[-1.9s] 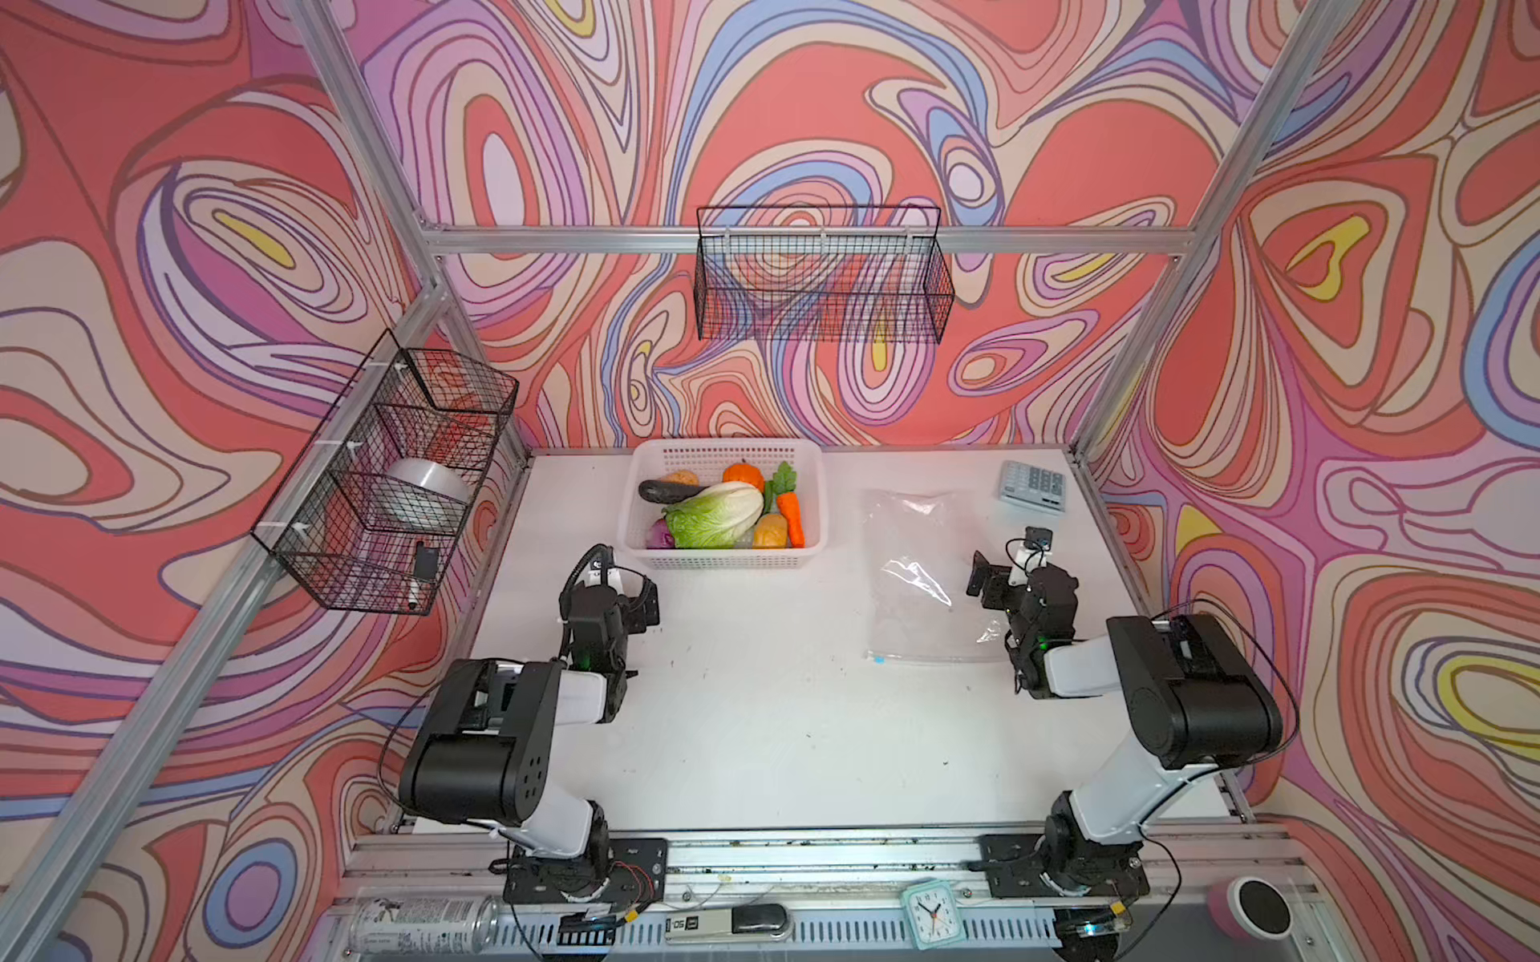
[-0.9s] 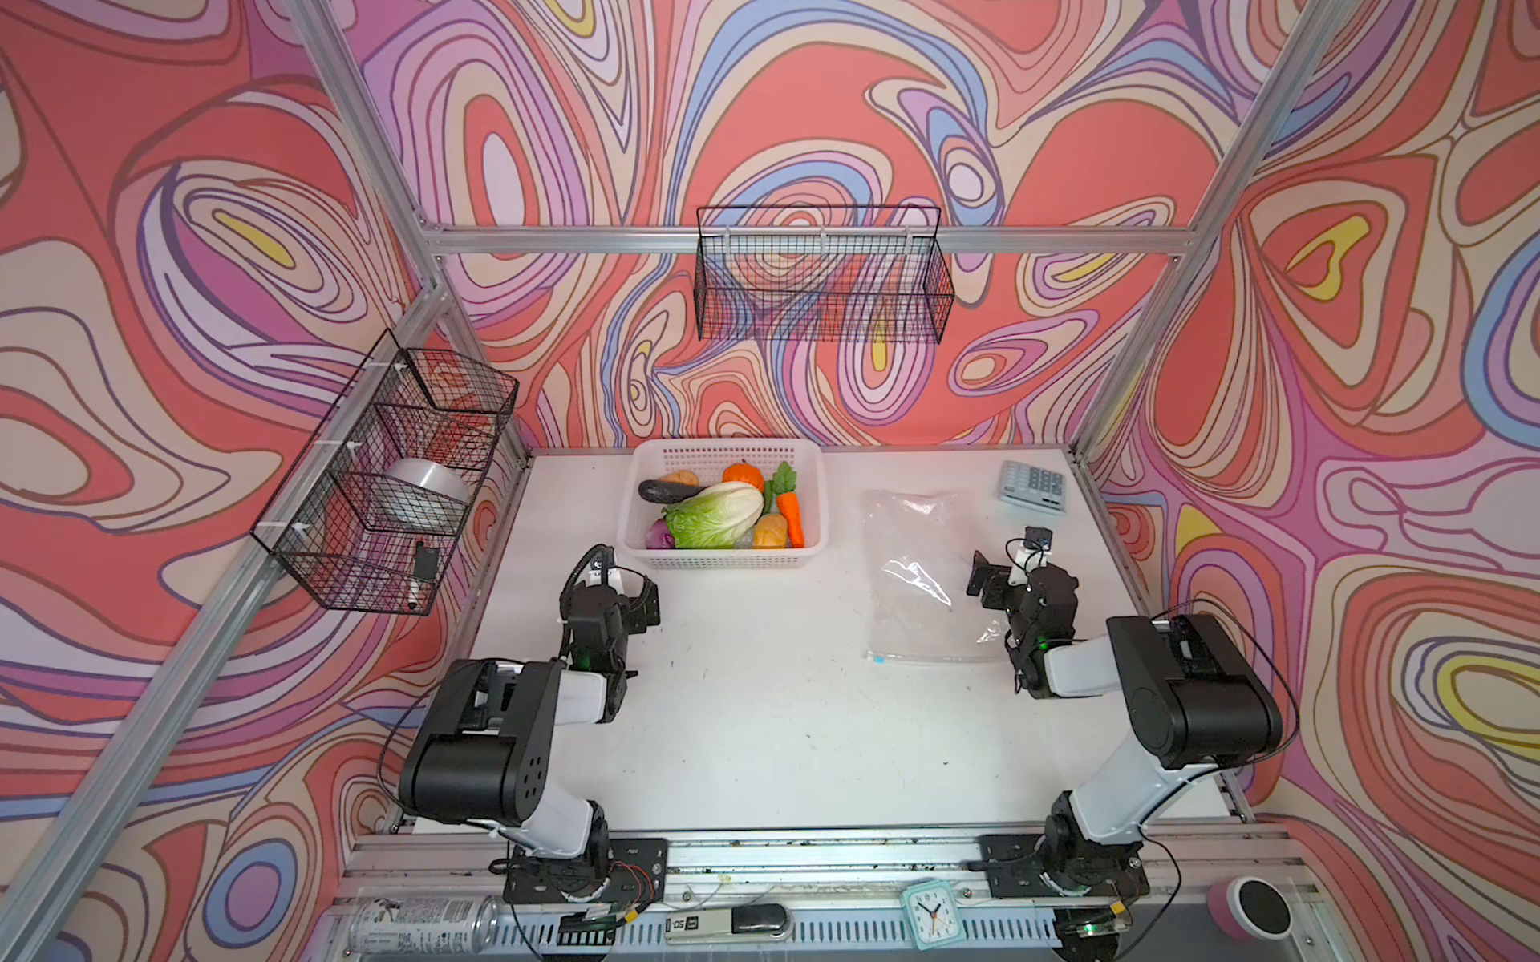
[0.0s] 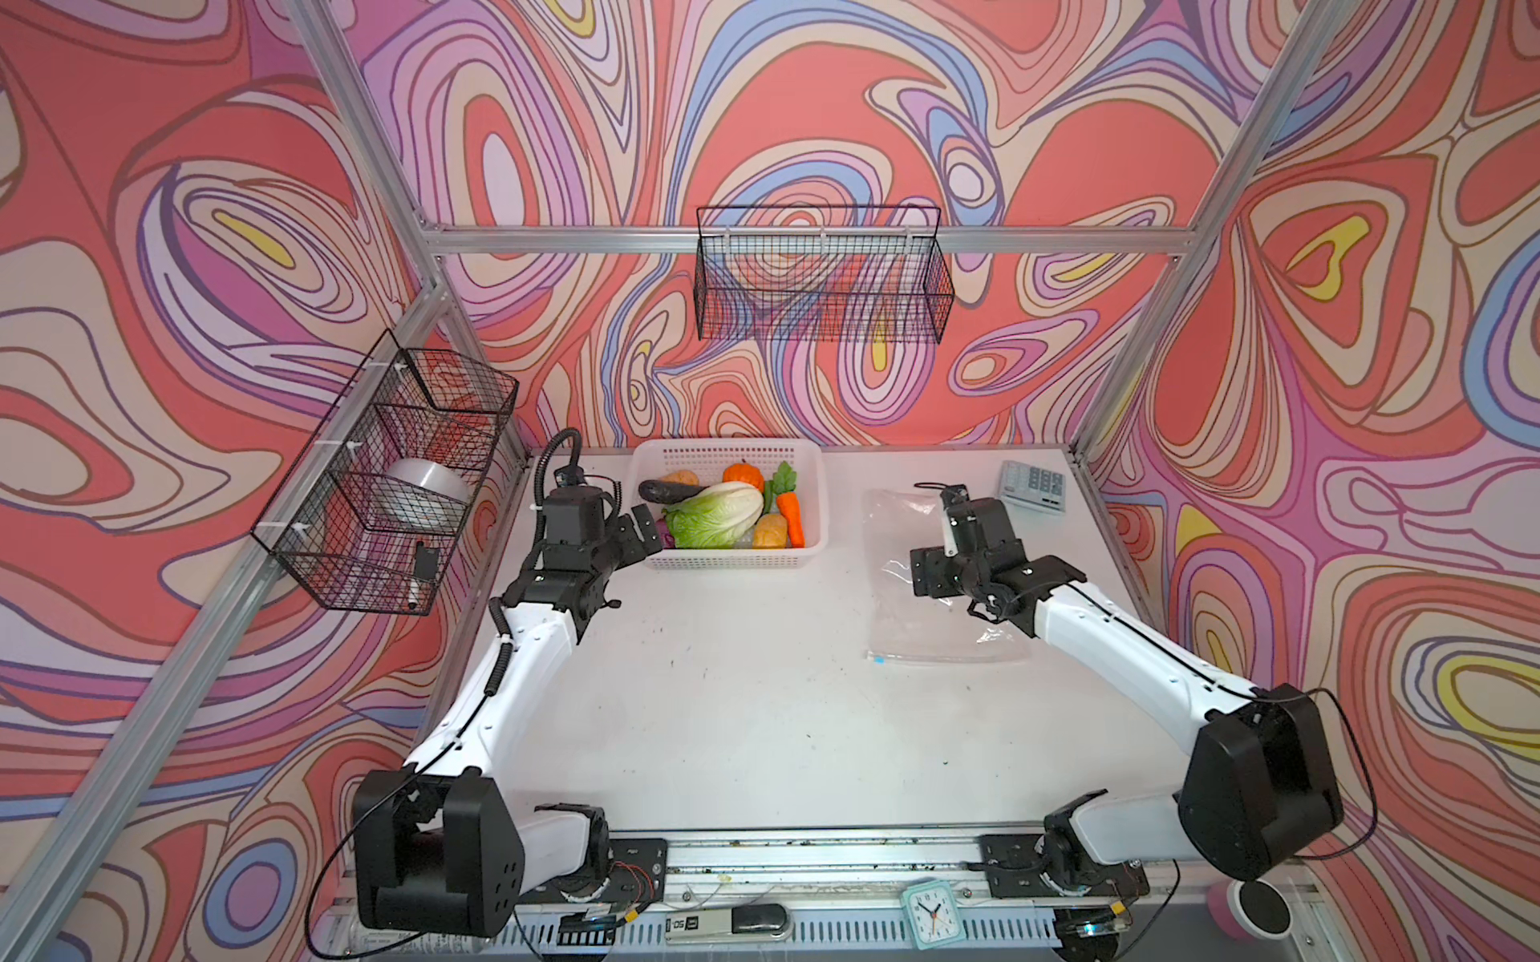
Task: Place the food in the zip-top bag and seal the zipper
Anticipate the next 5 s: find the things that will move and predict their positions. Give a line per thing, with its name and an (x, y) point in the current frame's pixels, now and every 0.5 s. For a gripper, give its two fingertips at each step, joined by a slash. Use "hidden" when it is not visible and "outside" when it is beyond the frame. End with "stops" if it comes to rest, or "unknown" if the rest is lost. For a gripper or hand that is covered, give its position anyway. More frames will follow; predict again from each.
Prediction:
clear zip-top bag: (934, 575) (934, 575) (936, 570) (950, 564) (952, 554) (917, 539) (906, 539) (900, 539) (900, 539) (896, 539) (885, 539)
robot's left gripper: (593, 539)/(650, 517) (687, 540)/(739, 522) (668, 549)/(722, 528) (664, 549)/(718, 528) (695, 548)/(743, 532) (801, 537)/(842, 542) (842, 517)/(882, 530) (843, 522)/(878, 533) (830, 530)/(867, 541) (843, 524)/(875, 533) (864, 525)/(865, 525)
robot's right gripper: (914, 564)/(966, 558) (910, 673)/(947, 651) (907, 663)/(938, 637) (915, 642)/(915, 641) (917, 571)/(917, 571) (904, 516)/(904, 516) (882, 517)/(882, 517) stops

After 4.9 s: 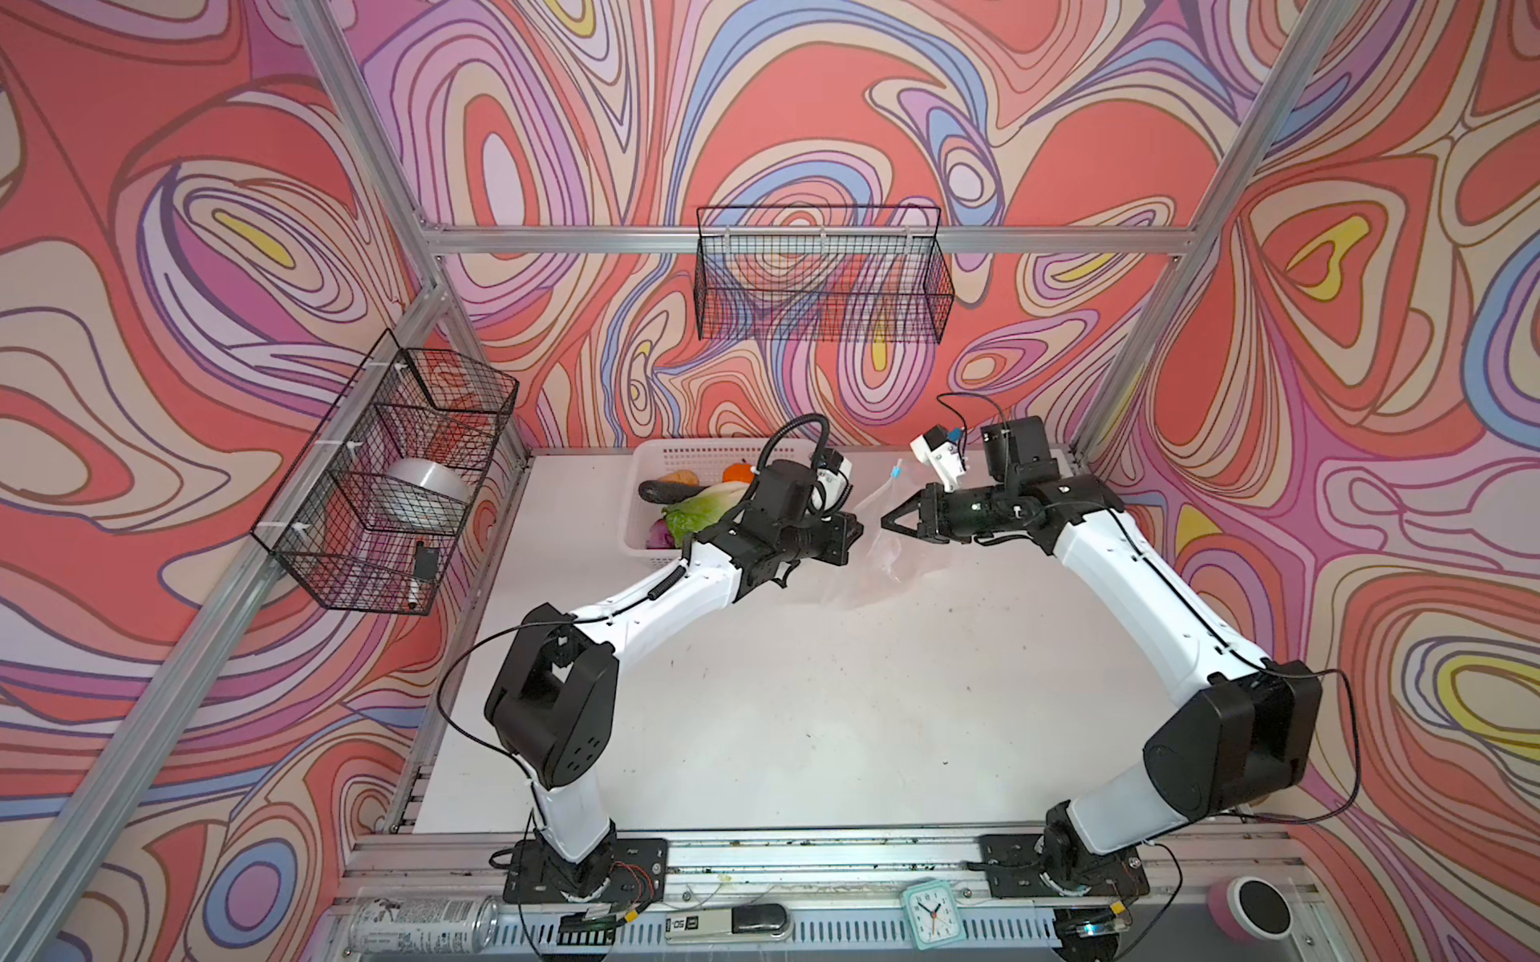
clear zip-top bag: (885, 541) (885, 534) (885, 534) (885, 521) (910, 523) (926, 542) (929, 547) (937, 538) (945, 529) stops
robot's left gripper: (861, 529)/(863, 530) (856, 521)/(857, 521) (856, 521)/(857, 521) (847, 523)/(848, 523) (846, 519)/(847, 519) (846, 555)/(847, 555) (788, 514)/(829, 513) (757, 498)/(792, 501) (755, 525)/(789, 530) (756, 541)/(788, 547) (762, 543)/(781, 546)
robot's right gripper: (884, 523)/(884, 523) (882, 495)/(910, 501) (852, 506)/(878, 508) (882, 511)/(883, 511) (966, 495)/(966, 495) (921, 532)/(921, 532) (913, 536)/(913, 536) (917, 522)/(917, 522) (929, 516)/(929, 516) stops

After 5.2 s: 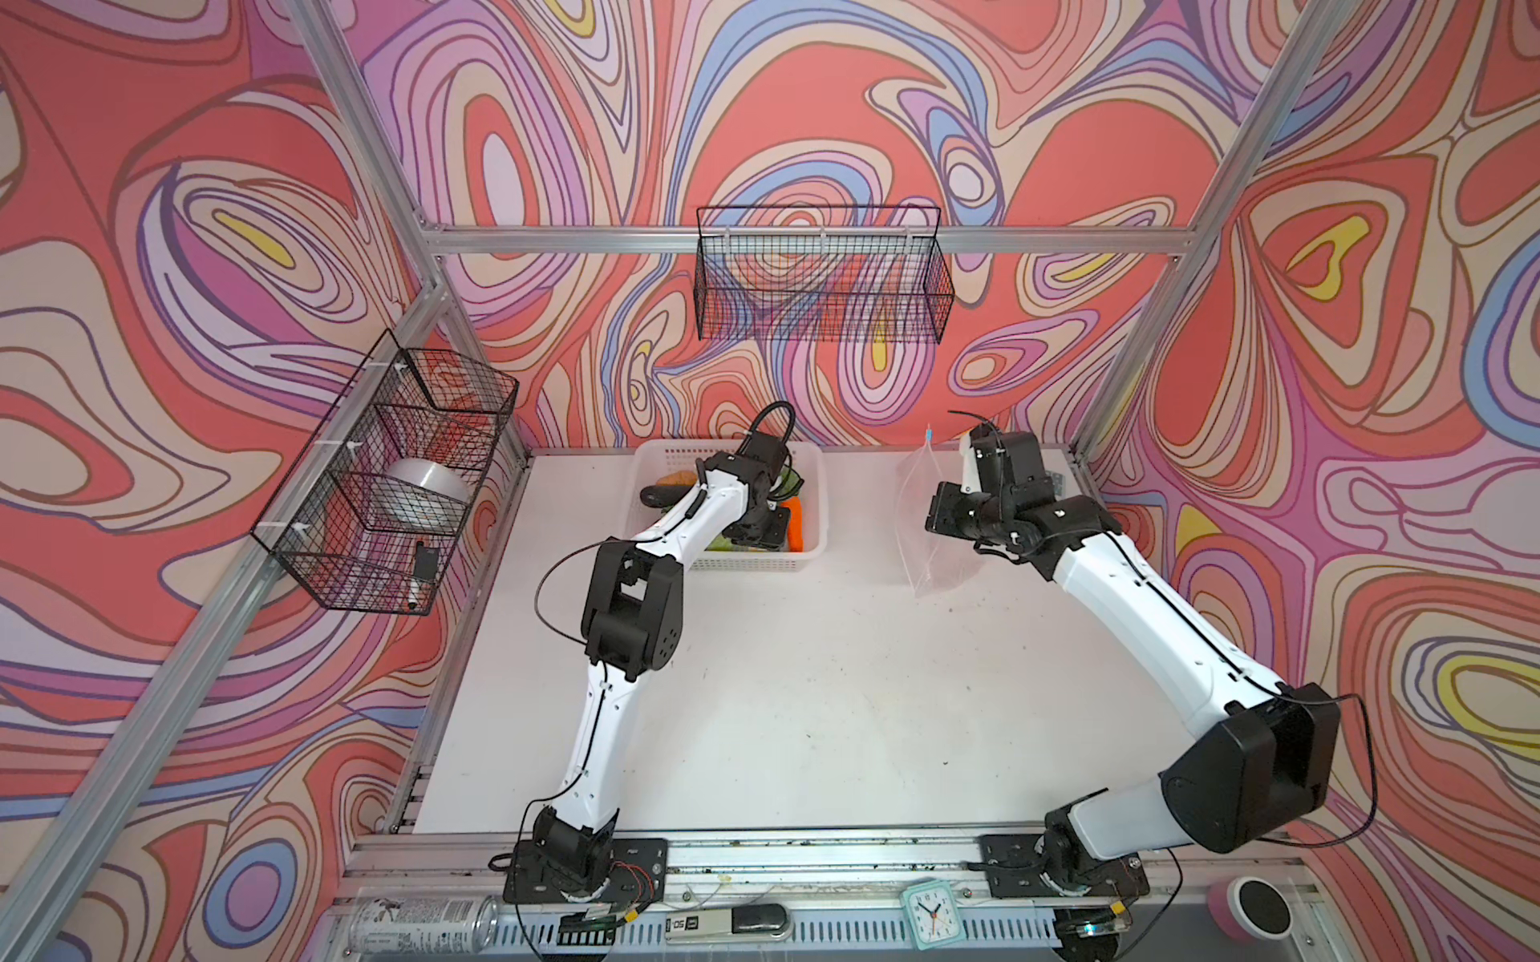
clear zip-top bag: (948, 519) (941, 519) (924, 522) (923, 525) (916, 528) (914, 534) (912, 534) (916, 534) (915, 535) (913, 536) (917, 512)
yellow potato: hidden (787, 488) (866, 476) (883, 501) (873, 518) (867, 534) (859, 549) (861, 555) (885, 561) (922, 566) (926, 558)
robot's left gripper: (758, 542)/(778, 545) (774, 509)/(795, 509) (869, 495)/(885, 489) (888, 513)/(902, 504) (870, 529)/(889, 524) (858, 538)/(883, 539) (836, 536)/(865, 540) (858, 543)/(890, 546) (847, 543)/(892, 547) (827, 503)/(876, 504) (734, 510)/(777, 508)
robot's right gripper: (934, 507)/(934, 507) (922, 507)/(922, 507) (898, 508)/(898, 508) (895, 510)/(895, 510) (894, 508)/(894, 508) (885, 503)/(885, 503) (891, 503)/(891, 503) (887, 505)/(887, 505) (888, 505)/(888, 505) (902, 516)/(902, 516) (931, 479)/(931, 479)

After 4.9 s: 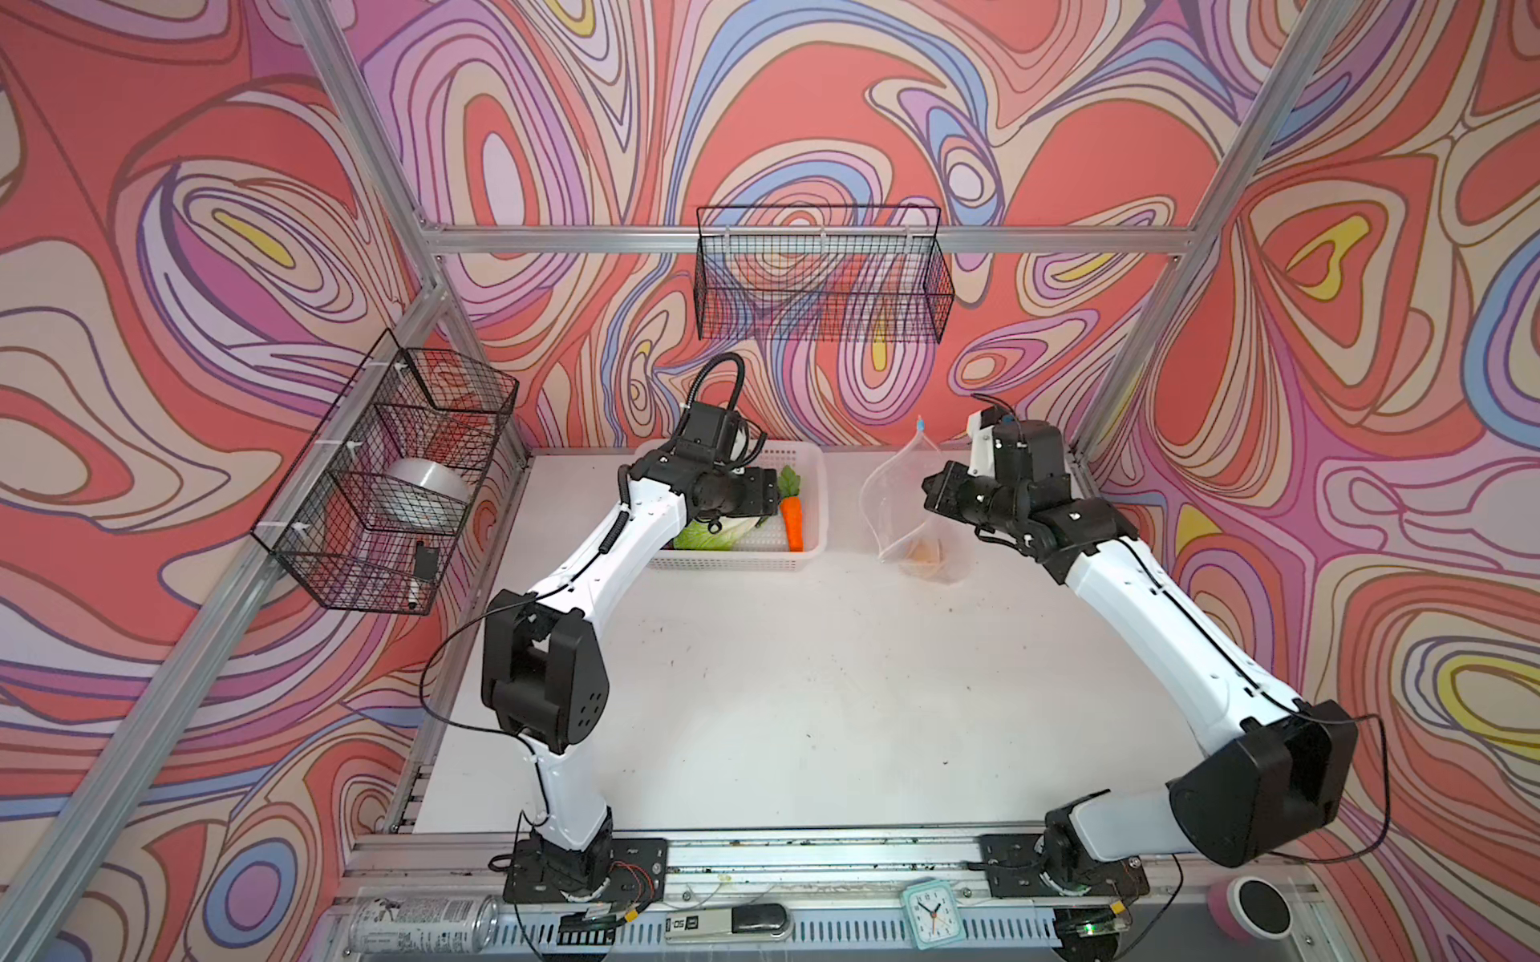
orange carrot with green top: (794, 510) (794, 510) (794, 548) (794, 560) (794, 566) (792, 568) (789, 548) (810, 511) (861, 491) (886, 494) (896, 504)
white plastic basket: (724, 500) (724, 500) (727, 532) (727, 540) stops
green napa cabbage: (715, 515) (715, 519) (710, 553) stops
dark eggplant: hidden (674, 493) (676, 517) hidden hidden (676, 529) (676, 529) hidden (676, 529) stops
robot's left gripper: (738, 501)/(782, 498) (740, 534)/(780, 534) (734, 583)/(773, 580) (750, 569)/(790, 563) (780, 559)/(815, 555) (781, 573)/(806, 572) (787, 567)/(803, 566) (788, 503)/(805, 502) (861, 494)/(877, 490) (890, 488)/(907, 487) (895, 509)/(912, 512)

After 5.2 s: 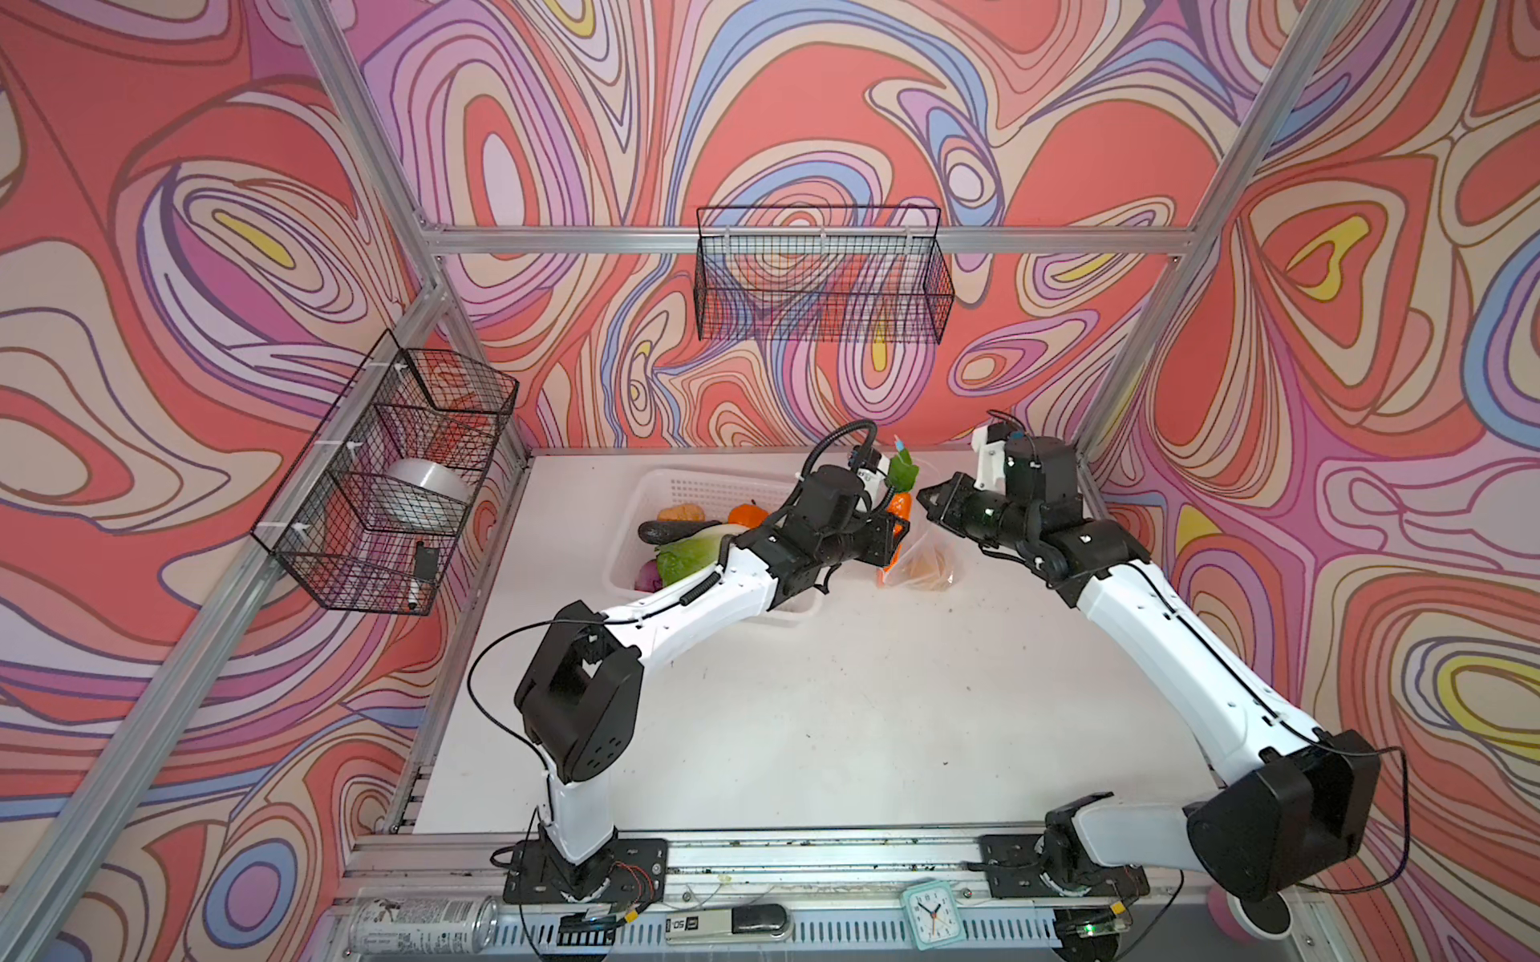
clear zip-top bag: (917, 529) (910, 537) (903, 550) (895, 563) (889, 567) (883, 566) (878, 565) (871, 559) (866, 553) stops
yellow potato: (931, 570) (925, 580) (918, 598) (912, 617) (903, 621) (894, 618) (885, 616) (874, 614) stops
orange carrot with green top: (895, 512) (893, 523) (883, 546) (874, 570) (867, 575) (860, 573) stops
robot's left gripper: (890, 522)/(908, 526) (891, 528)/(908, 533) (879, 539)/(914, 547) (857, 524)/(916, 536) (847, 521)/(906, 533) (845, 515)/(899, 526) (836, 487)/(899, 496) (827, 500)/(881, 496) (859, 459)/(901, 447) (768, 430)/(813, 418) (731, 491)/(783, 488)

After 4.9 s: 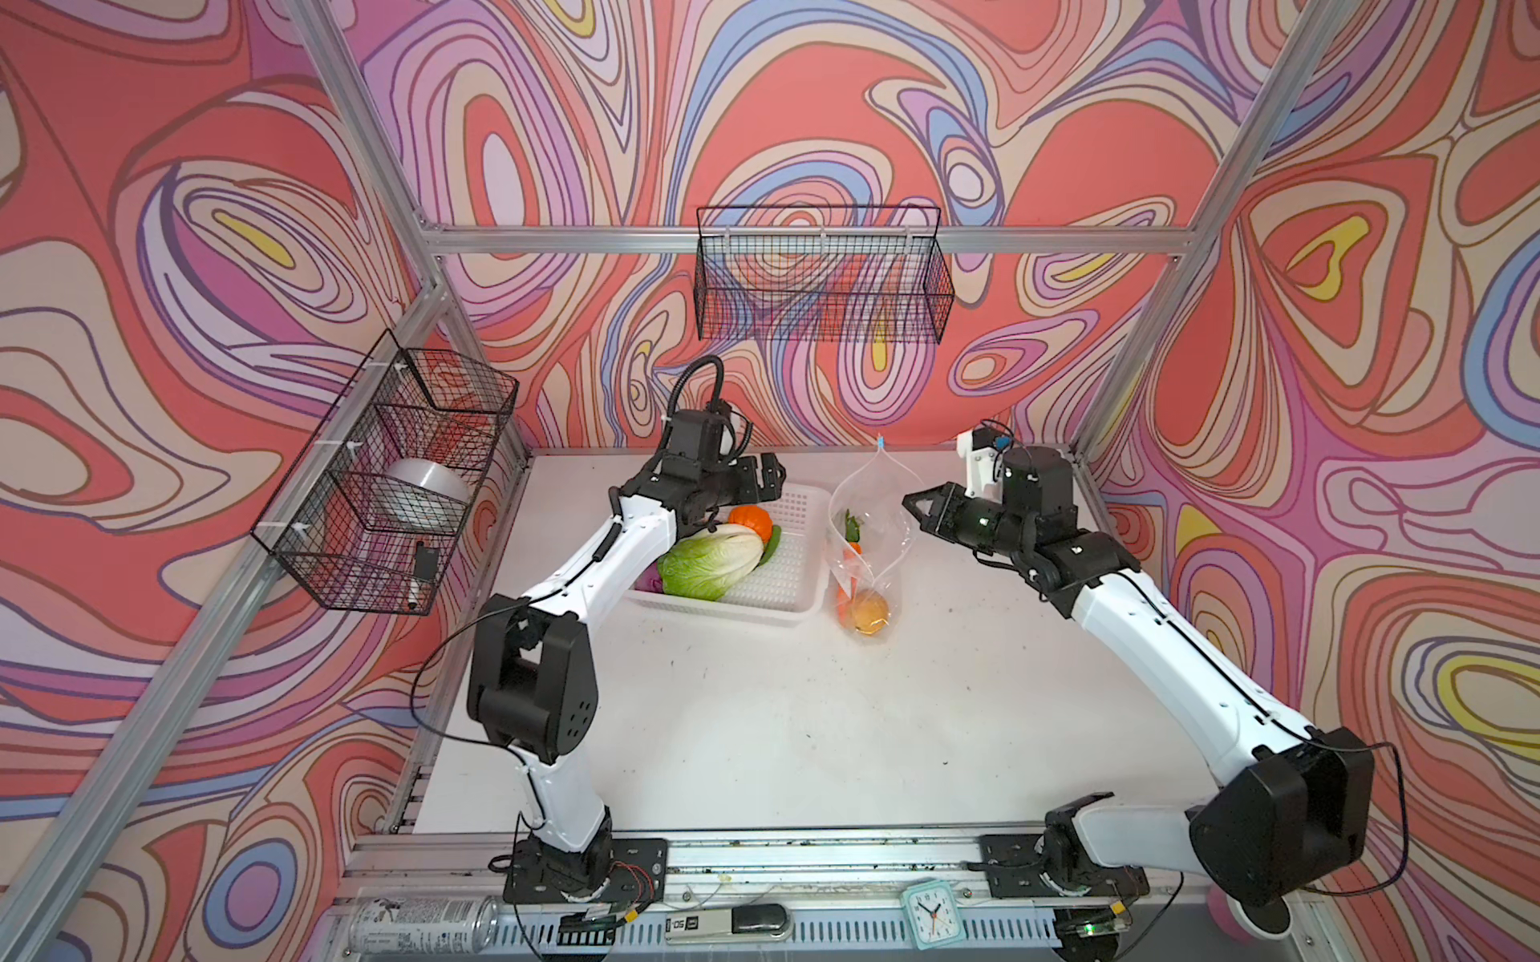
clear zip-top bag: (866, 546) (866, 546) (869, 546) (871, 546) (871, 546) (871, 546) (871, 546) (883, 551) (898, 557) stops
yellow potato: (866, 613) (866, 613) (866, 613) (866, 613) (866, 613) (866, 613) (866, 613) (885, 608) (909, 602) stops
orange carrot with green top: (849, 568) (849, 568) (849, 568) (849, 568) (849, 568) (849, 568) (849, 568) (865, 572) (885, 577) stops
small orange pumpkin: (748, 522) (748, 522) (751, 527) (753, 516) (753, 493) (781, 471) (862, 469) (882, 494) (887, 525) (890, 532) (901, 550)
robot's left gripper: (733, 479)/(784, 473) (729, 510)/(778, 512) (733, 522)/(778, 526) (735, 529)/(772, 534) (731, 497)/(771, 499) (748, 462)/(788, 457) (844, 459)/(881, 461) (871, 492)/(911, 492) (853, 504)/(896, 510) (842, 514)/(890, 523) (835, 508)/(894, 520)

